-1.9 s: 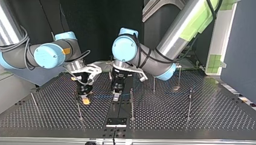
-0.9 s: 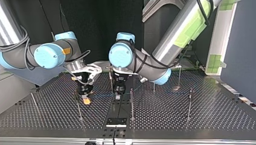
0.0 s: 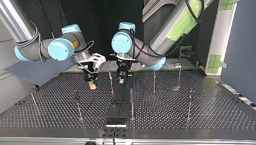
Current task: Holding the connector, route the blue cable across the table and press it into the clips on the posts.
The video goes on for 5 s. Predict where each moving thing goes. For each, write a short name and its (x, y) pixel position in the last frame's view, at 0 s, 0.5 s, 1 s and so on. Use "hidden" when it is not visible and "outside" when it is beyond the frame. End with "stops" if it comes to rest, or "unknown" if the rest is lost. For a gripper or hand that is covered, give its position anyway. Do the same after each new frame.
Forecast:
blue cable: (153, 79) (153, 78) (152, 77) (152, 77) (151, 78) (149, 79) (147, 79) stops
small cable connector: (94, 83) (95, 76) (96, 70) (96, 69) (94, 70) (90, 72) (87, 73) (84, 74) (84, 74) (84, 75) (80, 77)
robot's left gripper: (121, 83) (121, 75) (122, 64) (119, 68) (118, 72) (119, 76) (121, 83) (120, 78) (119, 72) (113, 66) (99, 65)
robot's right gripper: (95, 84) (96, 73) (96, 70) (96, 69) (94, 70) (90, 72) (86, 74) (85, 74) (85, 75) (85, 75) (80, 77)

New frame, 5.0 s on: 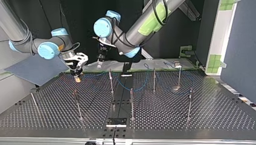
blue cable: (146, 79) (145, 79) (145, 79) (145, 79) (145, 79) (145, 79) (143, 80) (140, 81) (139, 81) (137, 81) (136, 82)
small cable connector: (80, 77) (78, 77) (79, 77) (80, 76) (80, 76) (79, 78) (75, 80) (66, 83) (62, 84) (56, 86) (56, 89)
robot's left gripper: (99, 65) (97, 66) (97, 73) (100, 78) (101, 77) (100, 77) (97, 79) (90, 82) (87, 84) (89, 90) (91, 97)
robot's right gripper: (80, 77) (79, 77) (80, 77) (81, 77) (81, 77) (81, 77) (75, 82) (67, 85) (62, 85) (57, 88) (58, 91)

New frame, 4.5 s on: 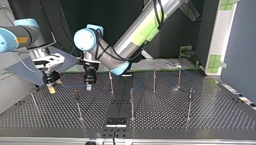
small cable connector: (56, 86) (56, 89) (57, 93) stops
robot's left gripper: (89, 90) (91, 97) (92, 102) (94, 100) (95, 95) (92, 92) (89, 88) (95, 87) (97, 76) (108, 65) (114, 58)
robot's right gripper: (57, 88) (58, 91) (57, 96) (59, 96) stops

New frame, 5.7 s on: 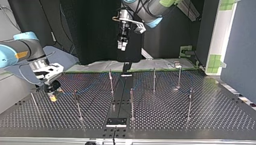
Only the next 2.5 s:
robot's left gripper: (121, 49) (128, 41) (131, 37) stops

